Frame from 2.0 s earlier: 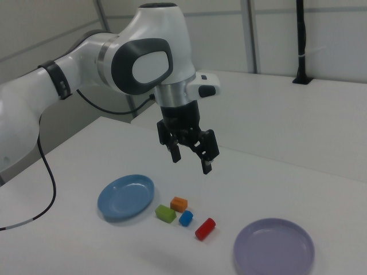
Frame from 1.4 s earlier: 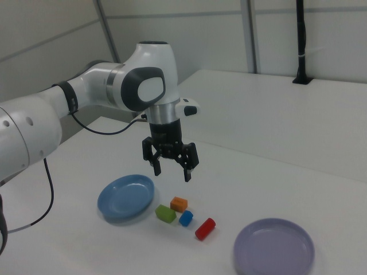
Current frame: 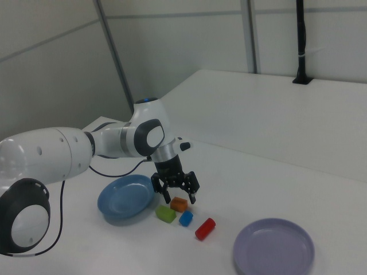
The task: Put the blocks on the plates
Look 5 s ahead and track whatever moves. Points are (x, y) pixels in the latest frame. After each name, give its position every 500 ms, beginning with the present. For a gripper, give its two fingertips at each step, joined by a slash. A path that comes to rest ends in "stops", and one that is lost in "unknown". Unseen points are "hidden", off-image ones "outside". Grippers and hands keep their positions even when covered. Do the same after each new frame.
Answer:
orange block: (179, 205) (164, 195) (150, 186) (135, 177) (129, 191) (126, 198) stops
green block: (166, 214) (166, 214) (166, 214) (166, 214) (166, 214) (166, 214) (166, 214) (166, 214) (166, 214) (166, 211) (167, 202)
gripper: (193, 202)/(169, 202) (186, 207)/(173, 207) (184, 195)/(171, 195) (144, 181)/(132, 181) (131, 196)/(119, 197) (136, 195)/(116, 197) (158, 193)/(136, 193) (175, 208)/(153, 205) (171, 215)/(149, 210) (171, 221)/(152, 216) (170, 220)/(156, 216)

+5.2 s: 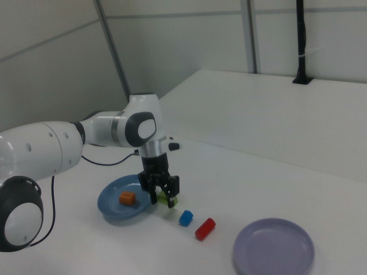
green block: (167, 199) (144, 190) (136, 188) (139, 192) (142, 196) (142, 196) (142, 196) (142, 196) (142, 196) hidden hidden
blue block: (186, 218) (186, 218) (186, 218) (186, 218) (186, 218) (186, 218) (193, 214) (201, 209) (209, 205) (251, 234) (276, 250)
gripper: (171, 209)/(156, 205) (146, 192)/(130, 190) (139, 193)/(123, 191) (142, 192)/(122, 190) (181, 199)/(159, 195) (195, 216)/(172, 212) (194, 227)/(177, 223) (190, 223)/(181, 222) (214, 214)/(204, 211) (272, 252)/(261, 246) (281, 261)/(268, 254)

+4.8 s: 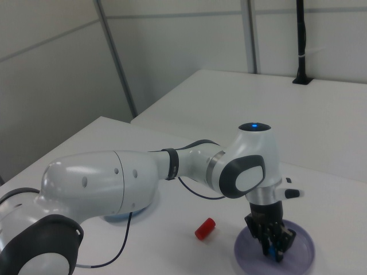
red cylinder block: (205, 229) (205, 229) (205, 229) (205, 229) (205, 229) (215, 228) (225, 227) (238, 231) (254, 240) (259, 243) (258, 242)
gripper: (279, 259)/(268, 254) (283, 255)/(261, 244) (244, 233)/(218, 223) (218, 231)/(192, 221) (212, 236)/(191, 228) (205, 235)/(196, 232) (213, 226)/(204, 223) (251, 242)/(241, 237) (260, 251)/(249, 246) (270, 247)/(245, 234) (239, 198)/(210, 189)

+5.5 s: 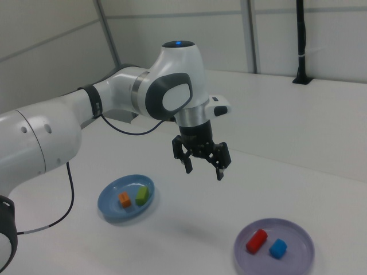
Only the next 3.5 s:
gripper: (220, 178)/(191, 172) (218, 179)/(190, 173) (220, 176)/(192, 169) (226, 182)/(198, 174) stops

